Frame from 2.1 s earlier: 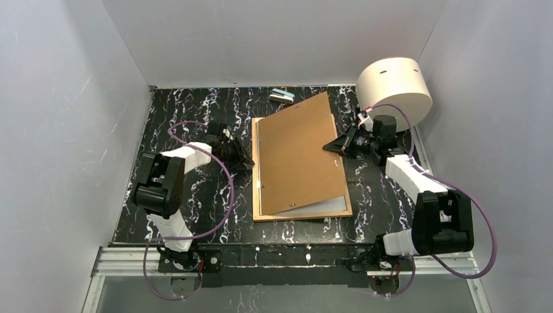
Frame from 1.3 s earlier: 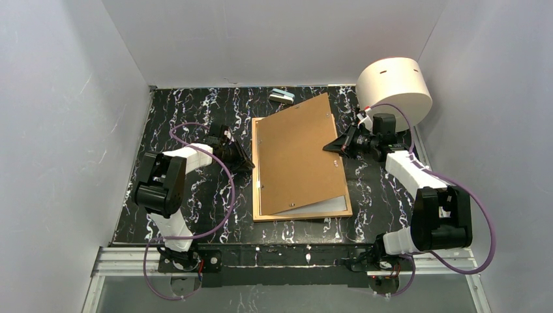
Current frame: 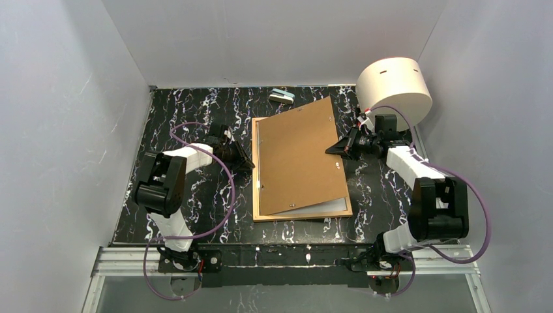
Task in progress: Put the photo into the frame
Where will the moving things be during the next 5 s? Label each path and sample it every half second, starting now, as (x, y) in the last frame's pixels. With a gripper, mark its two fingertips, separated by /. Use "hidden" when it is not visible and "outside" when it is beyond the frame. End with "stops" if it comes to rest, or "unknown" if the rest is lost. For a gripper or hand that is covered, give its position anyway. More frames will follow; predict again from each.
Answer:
brown backing board: (299, 156) (299, 156) (300, 156) (310, 134) (327, 106) (341, 90) (341, 96) (341, 98) (327, 102) (285, 111) (241, 143)
robot's left gripper: (250, 169)/(254, 166) (251, 168)/(255, 165) (250, 168)/(255, 165) (249, 168)/(256, 164) (243, 144)/(256, 138) (255, 117)/(264, 114) (260, 116)/(267, 115) (259, 124)/(266, 123) (261, 119)/(269, 117) (223, 105)/(240, 98) (179, 129)/(199, 115)
robot's right gripper: (326, 152)/(326, 152) (327, 153)/(327, 153) (329, 152)/(329, 152) (335, 130)/(335, 130) (350, 103)/(350, 103) (360, 95)/(360, 95) (360, 99)/(360, 99) (359, 100)/(359, 100) (358, 100)/(358, 100) (321, 97)/(321, 97) (262, 148)/(262, 148)

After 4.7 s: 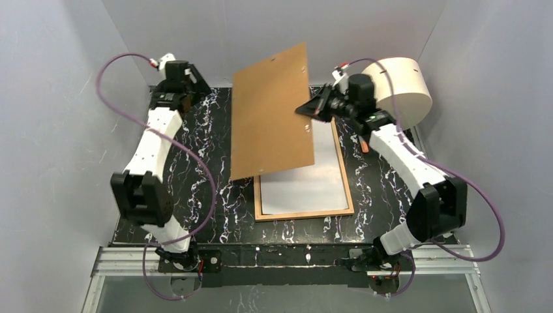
brown backing board: (270, 114) (226, 159) (203, 178) (205, 188) stops
robot's left gripper: (187, 102)/(206, 89) (181, 145)/(201, 132) (178, 152)/(200, 139) (191, 154)/(212, 142) (223, 149)/(239, 138) (248, 154)/(258, 149) (251, 152)/(256, 149) stops
robot's right gripper: (296, 111)/(296, 111) (248, 157)/(248, 157) (225, 171)/(225, 171) (235, 187)/(250, 191) (274, 124)/(288, 128) (286, 113)/(291, 114) (284, 116)/(287, 116) (283, 115)/(287, 115) (282, 118)/(286, 117) (283, 123)/(288, 122) (279, 111)/(286, 111)

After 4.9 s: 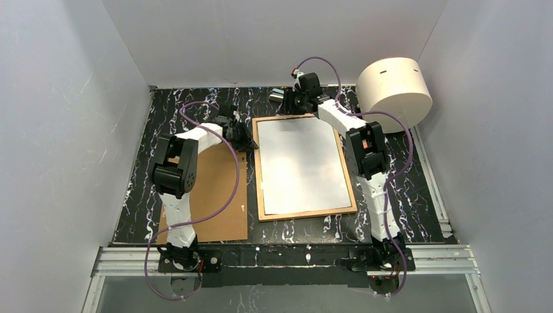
robot's left gripper: (253, 149)/(256, 147) (253, 148)/(256, 146) (253, 148)/(256, 146) (252, 147)/(256, 145) (252, 147)/(256, 145) (252, 147)/(256, 145) (247, 131)/(256, 127) (247, 138)/(259, 133) (248, 129)/(258, 125) (252, 123)/(261, 120) (251, 123)/(259, 121)
robot's right gripper: (280, 112)/(287, 112) (280, 116)/(286, 116) (282, 120)/(289, 121) (287, 118)/(295, 119) (292, 119)/(301, 119) (306, 117)/(316, 118) (313, 108)/(326, 110) (319, 125)/(335, 127) (312, 126)/(322, 128) (306, 118)/(315, 120) (305, 117)/(314, 119)

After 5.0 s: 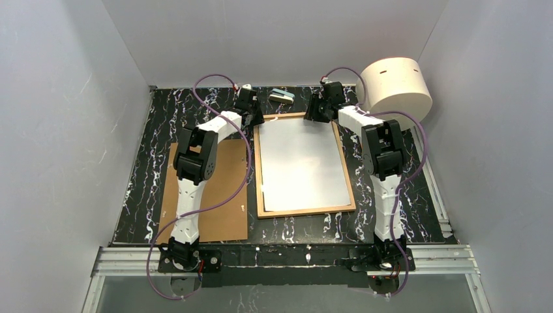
robot's right gripper: (306, 117)/(314, 119) (293, 113)/(300, 114) (277, 119)/(284, 120) (271, 118)/(277, 118) (276, 115)/(282, 115) (289, 112)/(296, 113) (297, 102)/(306, 102) (292, 116)/(299, 117) (295, 115)/(303, 116) (301, 109)/(311, 111) (305, 121)/(315, 124)

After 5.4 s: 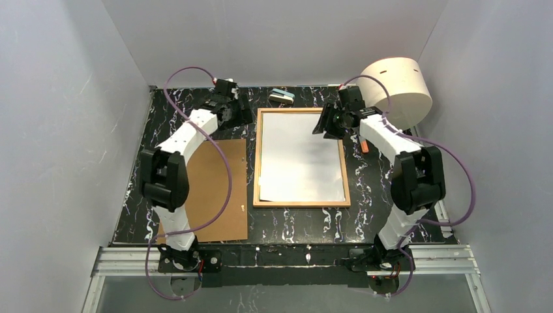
brown backing board: (206, 189) (206, 189) (206, 189) (206, 189) (204, 189) (204, 187) (206, 176) (236, 176) (246, 181) (251, 182) (251, 182)
robot's left gripper: (230, 126)/(250, 121) (161, 147)/(183, 133) (155, 183)/(175, 166) (160, 185)/(178, 167) (164, 178)/(177, 162) (166, 172)/(176, 158) (169, 173)/(178, 158) (199, 173)/(209, 159) (206, 178)/(217, 163) stops
robot's right gripper: (314, 132)/(324, 136) (268, 139)/(283, 143) (232, 179)/(247, 181) (235, 174)/(249, 176) (231, 174)/(245, 177) (231, 172)/(244, 176) (225, 147)/(237, 151) (267, 153)/(278, 159) (280, 158)/(296, 164) (271, 159)/(286, 165) (280, 161)/(296, 166)

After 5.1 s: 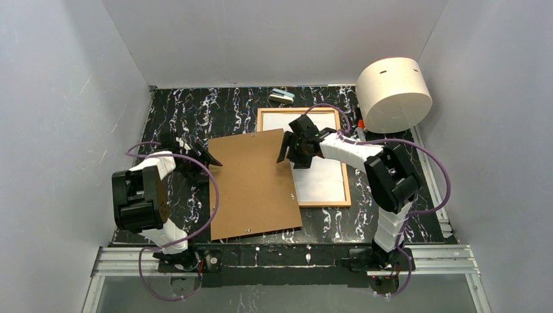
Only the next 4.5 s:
brown backing board: (251, 182) (251, 182) (245, 180) (245, 179) (264, 165) (298, 144) (308, 144) (305, 146) (298, 149) (296, 151)
robot's left gripper: (210, 180)/(221, 165) (211, 180)/(222, 165) (207, 179)/(218, 164) (208, 178)/(220, 164) (207, 176)/(222, 159) (211, 165)/(225, 148) (224, 165)/(238, 149) (240, 163)/(254, 149) stops
robot's right gripper: (278, 162)/(294, 167) (275, 162)/(289, 168) (268, 159)/(275, 163) (268, 164)/(269, 164) (290, 148)/(290, 148) (323, 130)/(323, 130) (335, 128)/(335, 128) (332, 133)/(332, 133) (320, 135)/(320, 135) (315, 136)/(324, 145)

